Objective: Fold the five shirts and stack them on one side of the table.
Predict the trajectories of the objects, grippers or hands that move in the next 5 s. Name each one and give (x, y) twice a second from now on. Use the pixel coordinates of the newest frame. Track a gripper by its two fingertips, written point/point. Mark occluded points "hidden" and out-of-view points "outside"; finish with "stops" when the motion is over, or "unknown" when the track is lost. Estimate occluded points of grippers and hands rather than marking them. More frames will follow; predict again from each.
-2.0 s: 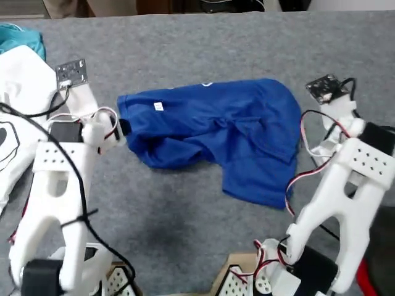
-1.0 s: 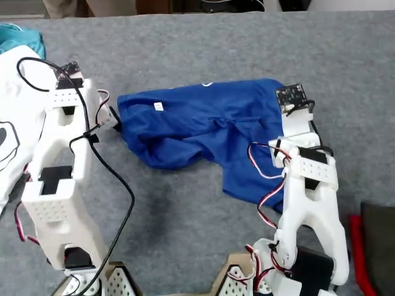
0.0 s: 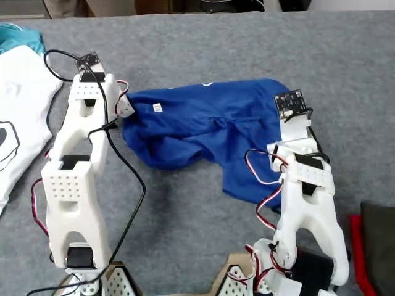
right gripper: (286, 164)/(297, 162) (286, 162)/(297, 160) (283, 151)/(295, 147) (268, 132)/(285, 125) (286, 133)/(303, 125) (284, 142)/(302, 133) (284, 142)/(301, 130) (285, 139)/(303, 127) (285, 135)/(301, 125) (288, 132)/(298, 125) (291, 130)/(297, 126)

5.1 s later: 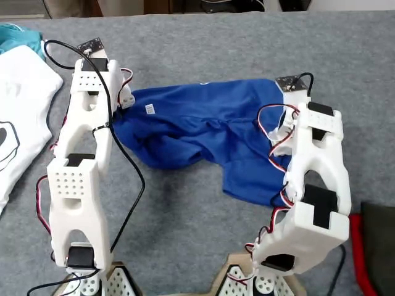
blue t-shirt: (217, 133) (218, 129) (238, 102) (242, 93) (213, 98) (188, 102) (174, 100) (173, 89) (177, 87) (183, 101) (183, 112)
left gripper: (125, 112)/(119, 113) (123, 78)/(115, 81) (99, 22)/(90, 25) (58, 0)/(47, 2) (17, 20)/(13, 27) (44, 28)/(39, 33) (73, 23)/(66, 25) (71, 11)/(64, 13) (74, 18)/(67, 20) (85, 56)/(78, 58) (87, 78)/(79, 80)
right gripper: (291, 130)/(297, 126) (312, 99)/(320, 96) (368, 21)/(377, 20) (388, 0)/(394, 0) outside (297, 6)/(304, 2) (278, 4)/(285, 1) (267, 2)/(274, 0) (266, 7)/(273, 5) (260, 26)/(267, 22) (262, 61)/(269, 56)

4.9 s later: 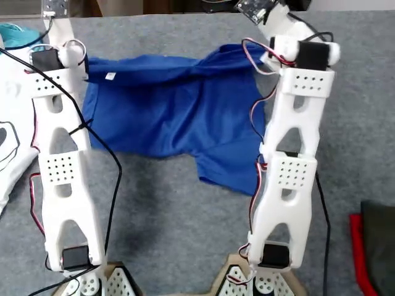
blue t-shirt: (183, 112) (183, 114) (182, 115) (182, 118) (182, 121) (182, 123) stops
left gripper: (86, 76)/(79, 78) (87, 85)/(79, 88) (88, 95)/(80, 97) (87, 108)/(79, 111) (84, 123)/(77, 125) (80, 127)/(73, 129) (90, 138)/(82, 139) (106, 128)/(87, 131) (108, 126)/(86, 128) (106, 127)/(85, 129) (104, 127)/(83, 130)
right gripper: (262, 58)/(268, 53) (262, 73)/(269, 68) (262, 88)/(269, 83) (260, 109)/(267, 104) (260, 137)/(268, 132) (267, 153)/(274, 148) (262, 156)/(274, 148) (243, 147)/(257, 136) (230, 146)/(244, 134) (220, 149)/(234, 136) (211, 151)/(224, 137)

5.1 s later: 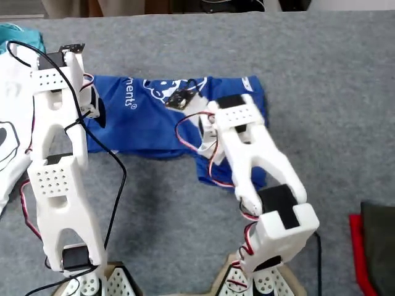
right gripper: (209, 152)/(222, 138) (207, 166)/(220, 152) (207, 177)/(219, 162) (223, 184)/(235, 168) (222, 184)/(232, 169) (220, 184)/(230, 171) (218, 184)/(227, 173) (217, 188)/(225, 177) (218, 188)/(223, 181) (218, 173)/(223, 166) (221, 149)/(226, 142)

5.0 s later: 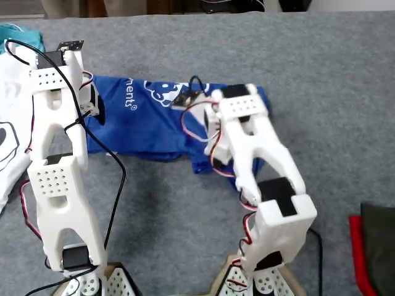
blue t-shirt: (182, 125) (179, 121) (176, 118) (173, 115) stops
left gripper: (103, 125)/(82, 128) (105, 125)/(84, 127) (106, 125)/(85, 127) (107, 125)/(86, 127) (109, 125)/(88, 127) (111, 125)/(90, 127) (139, 117)/(118, 118) (128, 109)/(107, 111) (118, 109)/(94, 111) (107, 115)/(80, 116) (104, 118)/(81, 117)
right gripper: (221, 149)/(226, 142) (222, 134)/(226, 127) (222, 118)/(226, 112) (223, 103)/(226, 96) (222, 106)/(227, 92) (238, 90)/(246, 75) (224, 106)/(237, 93) (221, 98)/(234, 85) (222, 88)/(236, 76) (225, 78)/(239, 66) (225, 78)/(239, 66)

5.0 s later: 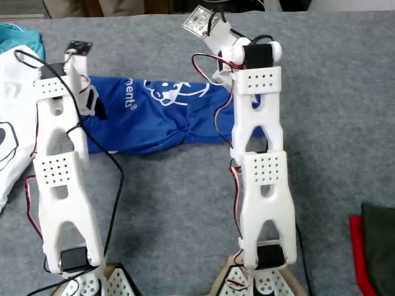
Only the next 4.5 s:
blue t-shirt: (173, 115) (170, 115) (192, 112) (210, 110) (218, 106) (224, 105) (222, 111) stops
left gripper: (104, 118)/(81, 117) (98, 120)/(90, 119) (157, 96)/(150, 93) (209, 77)/(203, 74) (232, 82)/(226, 78) (254, 90)/(244, 82) (247, 89)/(227, 78) (226, 90)/(206, 82) (206, 96)/(187, 90) (183, 90)/(163, 88)
right gripper: (225, 78)/(239, 66) (225, 78)/(239, 66) (286, 71)/(301, 60) (337, 66)/(352, 56) (345, 70)/(361, 60) (352, 73)/(368, 62) (352, 73)/(368, 62) (313, 79)/(329, 69) (265, 86)/(281, 77) (224, 90)/(240, 82)

